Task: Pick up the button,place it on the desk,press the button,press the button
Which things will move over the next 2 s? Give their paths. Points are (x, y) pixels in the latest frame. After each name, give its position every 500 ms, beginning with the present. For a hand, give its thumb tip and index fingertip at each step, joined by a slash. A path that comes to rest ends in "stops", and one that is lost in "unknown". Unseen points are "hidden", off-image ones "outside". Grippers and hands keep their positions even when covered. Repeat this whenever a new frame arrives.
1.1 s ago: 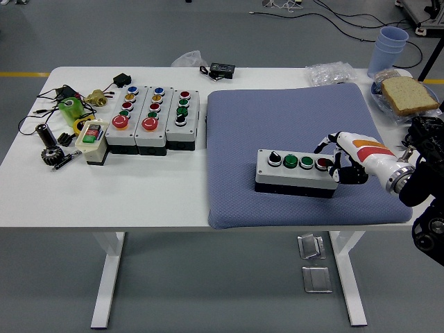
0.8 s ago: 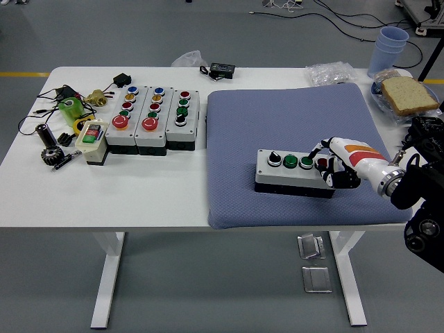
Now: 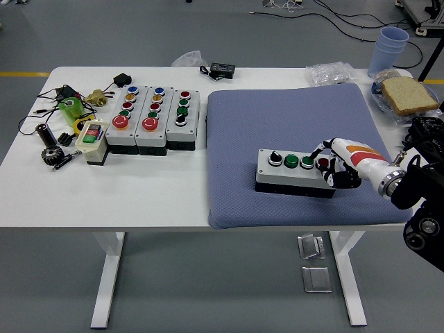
five-fingered robot hand: (318, 164)/(309, 160) (385, 68)/(388, 44) outside outside outside

